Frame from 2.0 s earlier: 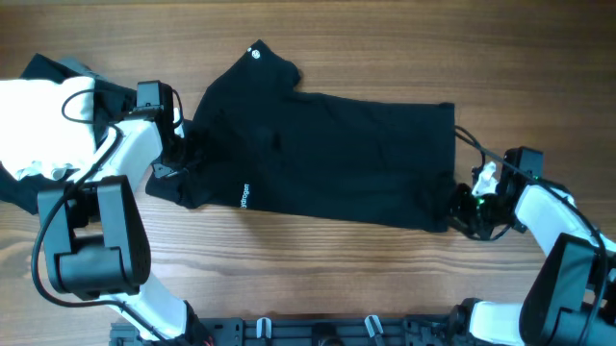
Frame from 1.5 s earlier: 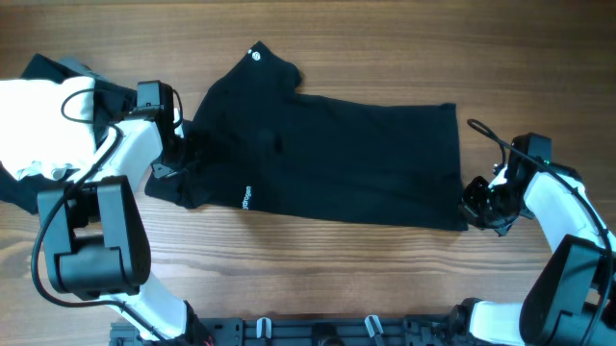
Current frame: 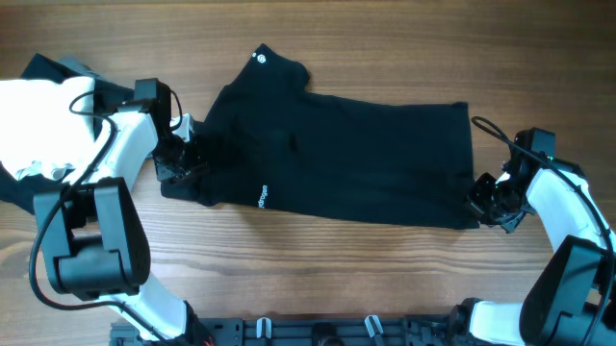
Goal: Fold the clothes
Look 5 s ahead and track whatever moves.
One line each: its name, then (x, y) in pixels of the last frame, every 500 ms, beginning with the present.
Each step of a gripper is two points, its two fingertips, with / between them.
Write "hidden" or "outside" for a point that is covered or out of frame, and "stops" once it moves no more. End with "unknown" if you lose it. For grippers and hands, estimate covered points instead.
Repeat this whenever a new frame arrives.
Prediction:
robot's left gripper: (198, 177)/(214, 171) (208, 180)/(209, 179) (198, 165)/(198, 165) (185, 180)/(206, 174) (197, 189)/(203, 187) (185, 194)/(185, 194) (181, 196)/(186, 193) (173, 190)/(188, 182) (185, 66)/(216, 60) (229, 48)/(258, 45) (239, 64)/(265, 62)
robot's right gripper: (475, 211)/(476, 212) (475, 211)/(476, 211) (477, 213)/(478, 213) (472, 207)/(486, 218) (479, 170)/(502, 188) (459, 171)/(482, 184) (451, 175)/(467, 185) (452, 164)/(475, 180) (488, 75)/(514, 87) (470, 89)/(494, 104) (468, 95)/(491, 110)

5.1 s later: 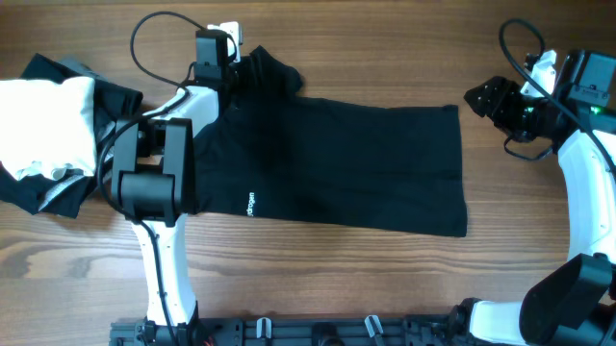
black t-shirt: (312, 159) (312, 159) (312, 159) (311, 158) (311, 159) (311, 164) (310, 170) (310, 177) (310, 183) stops
robot's left gripper: (241, 63)/(266, 62) (273, 69)/(273, 69) (251, 60)/(251, 60) (247, 58)/(247, 58) (245, 63)/(245, 63) (244, 66)/(244, 66) (239, 64)/(239, 64) (219, 116)/(219, 116) (204, 145)/(204, 145) (191, 157)/(195, 156) (191, 155)/(202, 153)
robot's right gripper: (468, 95)/(491, 111) (466, 100)/(489, 116) (475, 90)/(498, 102) (448, 94)/(470, 104) (442, 101)/(462, 108) (449, 110)/(450, 110) (465, 107)/(466, 107) (480, 148)/(480, 148) (485, 169)/(486, 170) (482, 180)/(491, 184) (473, 163)/(490, 171)

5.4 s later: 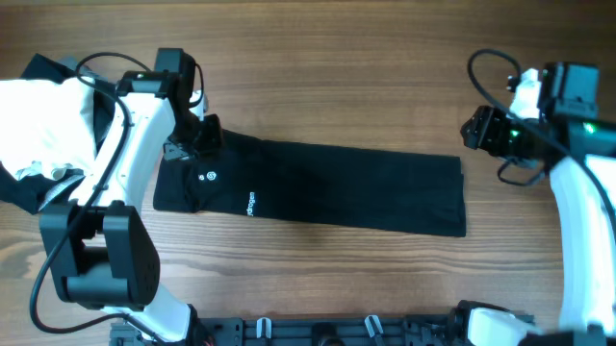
black t-shirt: (308, 185) (308, 185) (308, 185) (307, 185) (320, 182) (345, 176) (337, 175) (321, 177) stops
robot's left gripper: (208, 158)/(216, 156) (217, 158)/(237, 155) (217, 171)/(239, 167) (217, 170)/(240, 166) (216, 172)/(236, 169) (200, 142)/(228, 137) (199, 146)/(228, 140) stops
robot's right gripper: (463, 130)/(494, 141) (447, 166)/(476, 181) (446, 183)/(470, 200) (433, 188)/(446, 198) (458, 185)/(459, 186) (490, 159)/(491, 159) (415, 140)/(416, 140) (381, 153)/(382, 154) (361, 162)/(362, 162) (362, 157)/(364, 157) (351, 163)/(360, 165)

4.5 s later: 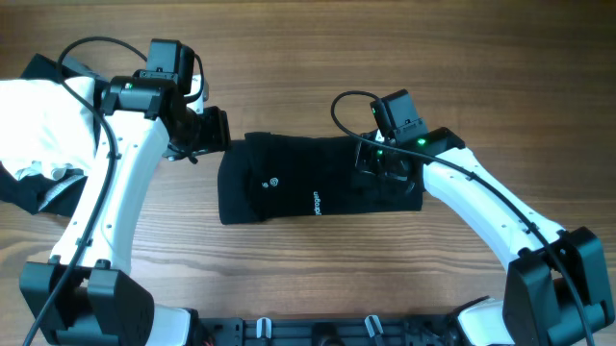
robot's left gripper: (198, 148)/(228, 142) (197, 148)/(229, 142) (202, 147)/(225, 143) (204, 145)/(228, 140) (196, 148)/(231, 141) (199, 151)/(236, 143) (209, 169)/(245, 160) (208, 195)/(248, 181) (216, 193)/(254, 177) (242, 181)/(273, 174) (243, 184)/(270, 178)
robot's right gripper: (362, 157)/(364, 157) (351, 163)/(360, 165) (365, 146)/(370, 146) (339, 172)/(339, 172) (352, 147)/(357, 147) (326, 142)/(328, 143) (359, 141)/(362, 142) (322, 173)/(326, 173) (328, 176)/(332, 177) (331, 178)/(335, 179) (333, 179)/(338, 181)

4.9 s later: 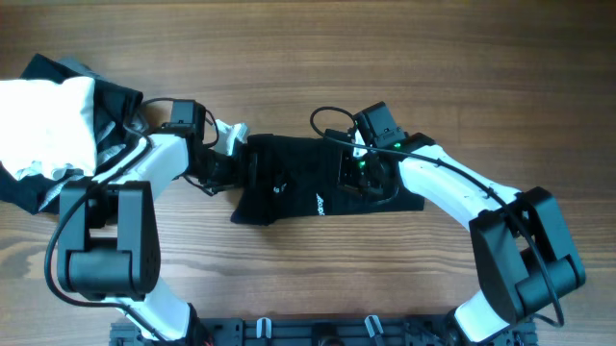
black t-shirt: (326, 178) (327, 178) (328, 179) (316, 181) (274, 179) (296, 183) (300, 185) (301, 182) (301, 182) (301, 174) (300, 167)
robot's left gripper: (247, 183)/(272, 179) (228, 181)/(252, 169) (260, 180)/(283, 179) (261, 194)/(262, 194) (224, 156)/(224, 156) (285, 158)/(289, 159) (299, 177)/(333, 183) (274, 140)/(279, 140) (255, 150)/(266, 149) (275, 174)/(288, 172) (282, 158)/(283, 158)
robot's right gripper: (333, 179)/(337, 180) (334, 180)/(338, 181) (334, 179)/(338, 181) (341, 189)/(342, 190) (362, 161)/(364, 162) (390, 152)/(393, 153) (391, 152)/(393, 153) (362, 151)/(375, 151) (335, 179)/(336, 178) (375, 164)/(380, 165) (350, 149)/(354, 149)

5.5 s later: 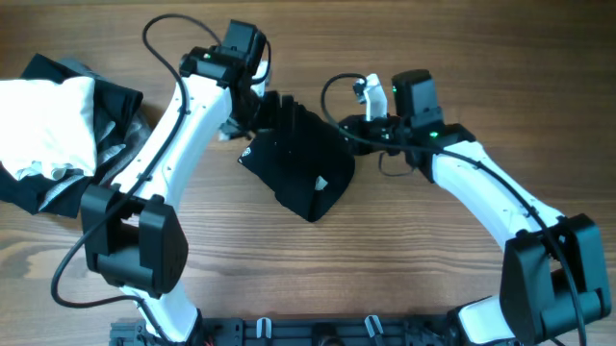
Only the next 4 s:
black t-shirt: (299, 160) (299, 160) (300, 160) (303, 160) (297, 168) (187, 112) (79, 113) (61, 128) (60, 129)
robot's left gripper: (244, 136)/(289, 130) (214, 150)/(253, 128) (259, 189)/(284, 160) (284, 182)/(298, 155) (293, 167)/(294, 166) (211, 110)/(212, 109) (36, 117)/(45, 98) (18, 171)/(32, 127) (88, 125)/(140, 114)
robot's right gripper: (326, 129)/(331, 128) (328, 147)/(332, 147) (327, 152)/(331, 152) (327, 152)/(330, 153) (330, 159)/(331, 159) (361, 128)/(363, 128) (364, 136)/(365, 136) (363, 136)/(366, 136) (372, 120)/(378, 119)

